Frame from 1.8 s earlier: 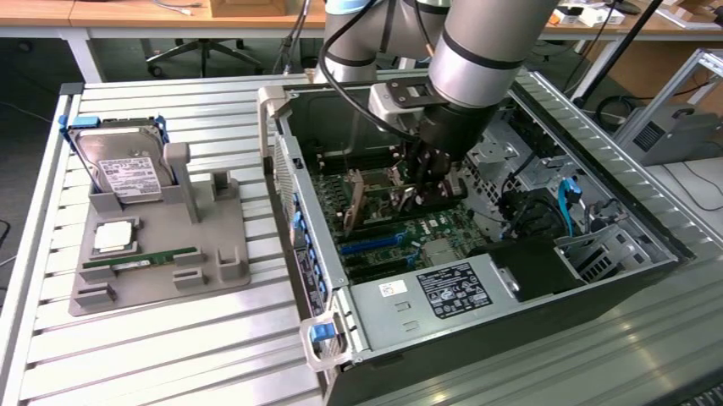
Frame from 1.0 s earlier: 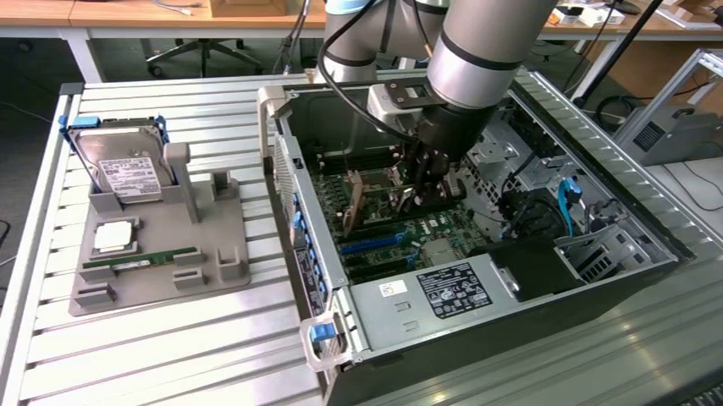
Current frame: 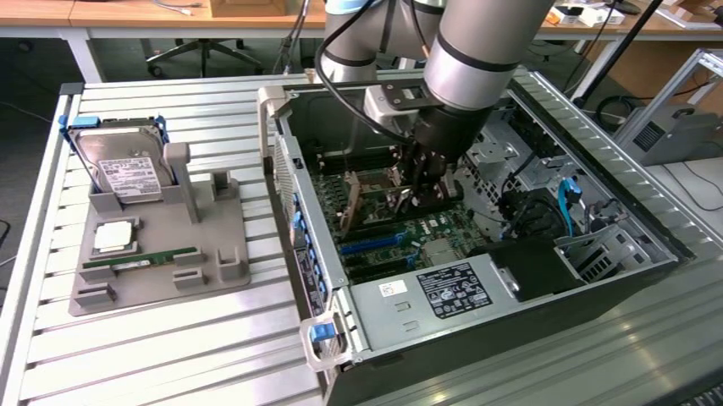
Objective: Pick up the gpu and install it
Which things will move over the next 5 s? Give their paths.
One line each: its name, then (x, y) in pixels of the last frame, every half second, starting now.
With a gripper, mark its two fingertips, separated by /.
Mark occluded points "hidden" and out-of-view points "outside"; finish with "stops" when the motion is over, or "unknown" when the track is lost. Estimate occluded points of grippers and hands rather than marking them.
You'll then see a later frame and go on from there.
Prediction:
graphics card with metal bracket: (399, 200) (397, 200) (396, 201) (395, 201) (393, 202) (390, 203) (385, 205) (380, 206) stops
gripper: (405, 195)/(410, 207) (403, 195)/(408, 207) (402, 195)/(408, 207) (401, 196)/(406, 208) (400, 196)/(405, 208) (398, 197)/(404, 209) (392, 199)/(398, 211) (388, 202)/(393, 214) stops

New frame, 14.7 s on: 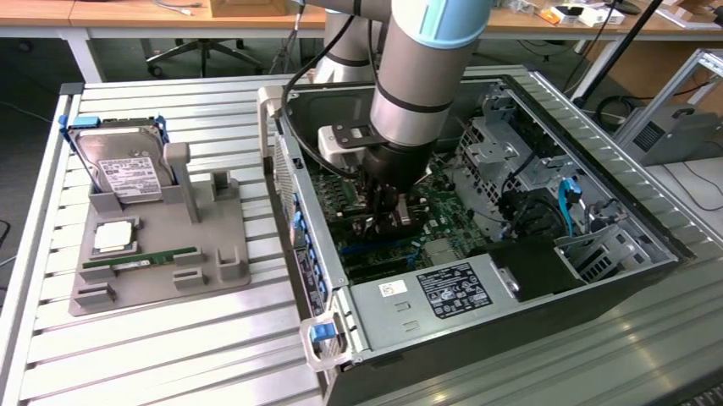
gripper: (371, 223)/(376, 235) (371, 223)/(375, 235) (370, 224)/(375, 235) (370, 224)/(374, 236) (370, 224)/(374, 236) (369, 225)/(374, 237) (369, 225)/(374, 237) (369, 223)/(375, 239) (369, 222)/(375, 237) (371, 215)/(378, 231) (377, 214)/(379, 218)

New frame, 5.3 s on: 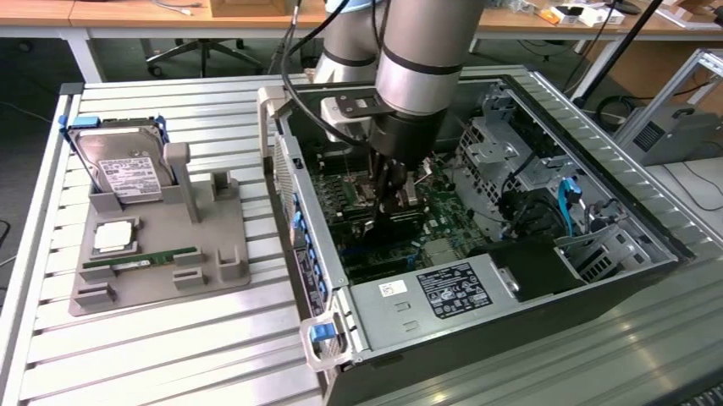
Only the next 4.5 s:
gripper: (379, 215)/(379, 216) (395, 213)/(395, 213) (409, 211)/(409, 211) (411, 210)/(411, 211) (411, 210)/(411, 211) (410, 210)/(410, 211) (404, 210)/(404, 210) (397, 210)/(397, 211) (392, 210)/(392, 210) (387, 211)/(387, 212)

